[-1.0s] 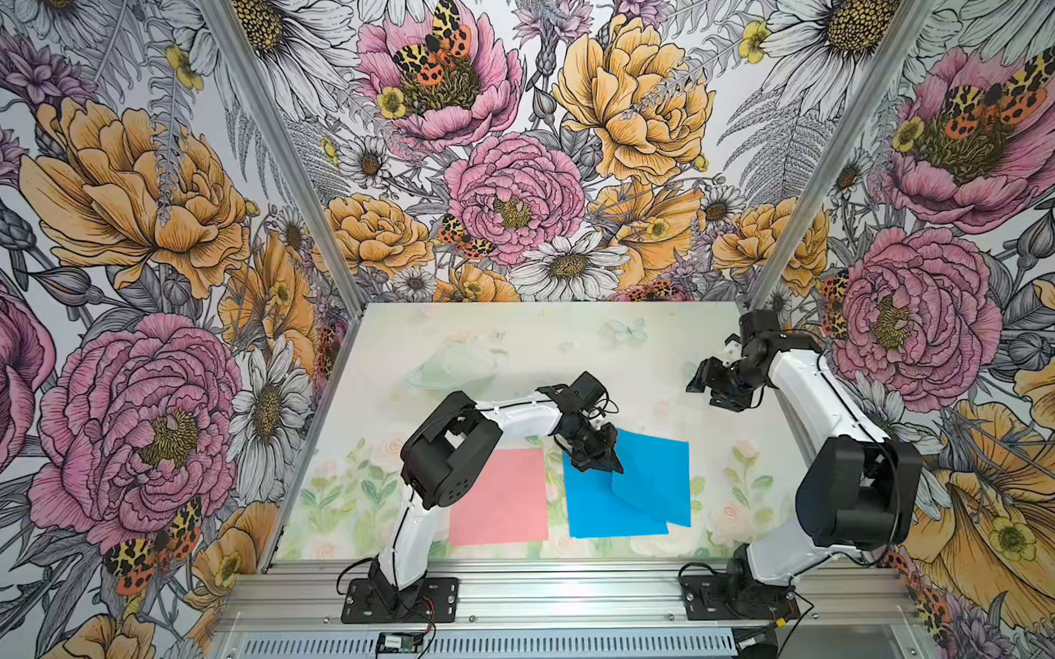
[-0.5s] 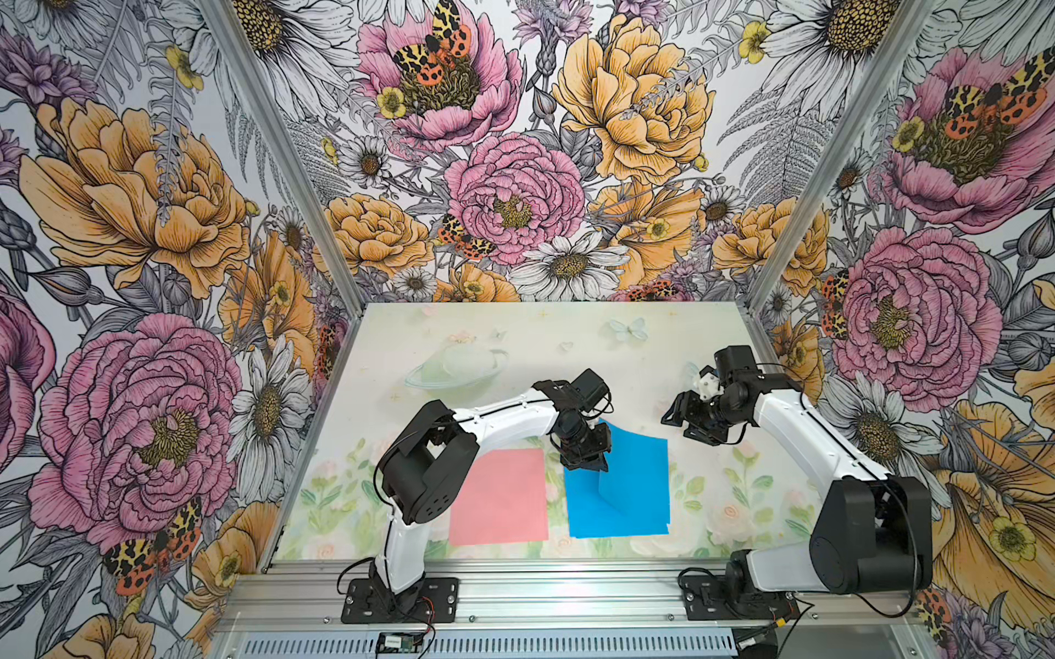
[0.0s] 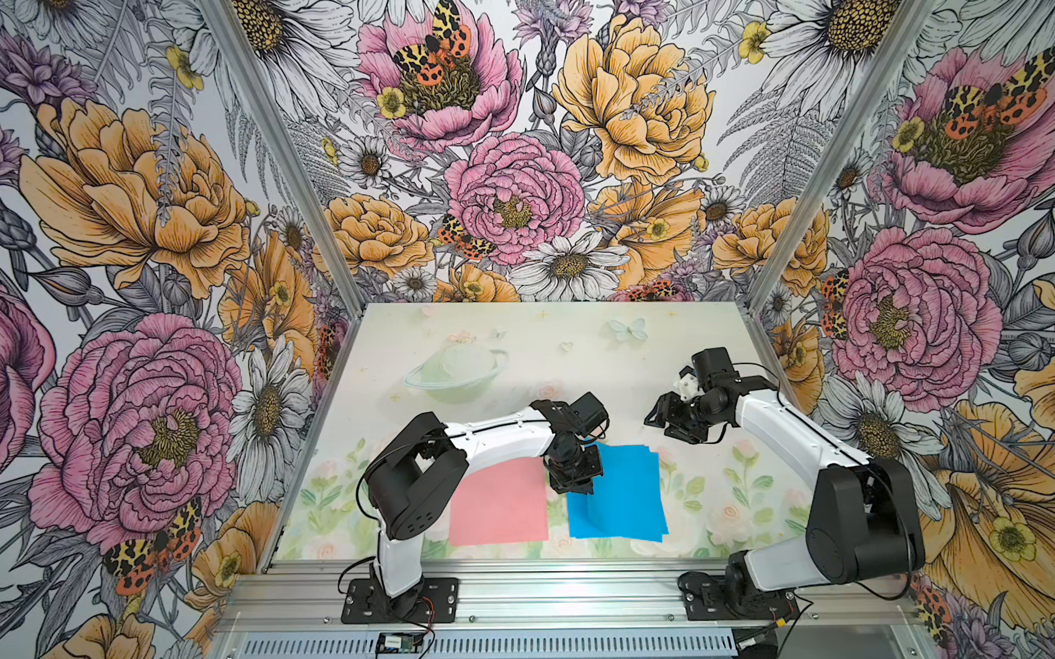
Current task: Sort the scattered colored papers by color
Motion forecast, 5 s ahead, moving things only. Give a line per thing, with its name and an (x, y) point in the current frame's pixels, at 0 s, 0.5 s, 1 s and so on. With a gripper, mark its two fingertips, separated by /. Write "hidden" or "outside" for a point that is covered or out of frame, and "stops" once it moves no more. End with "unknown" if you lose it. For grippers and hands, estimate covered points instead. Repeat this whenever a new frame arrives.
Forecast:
left gripper: (590, 491)/(585, 493) (587, 491)/(582, 493) (591, 496)/(586, 498) (592, 496)/(587, 498) (597, 485)/(566, 495) (516, 426)/(484, 431) (417, 400)/(388, 397) (394, 442)/(358, 439) (391, 473)/(355, 471) (405, 482)/(372, 481) (412, 483)/(379, 483)
right gripper: (644, 423)/(666, 435) (635, 430)/(654, 440) (628, 442)/(646, 451) (626, 448)/(644, 456) (626, 448)/(644, 456) (629, 420)/(643, 429) (658, 382)/(669, 392) (717, 425)/(738, 436) (719, 469)/(743, 479) (718, 478)/(744, 488) (719, 478)/(745, 488)

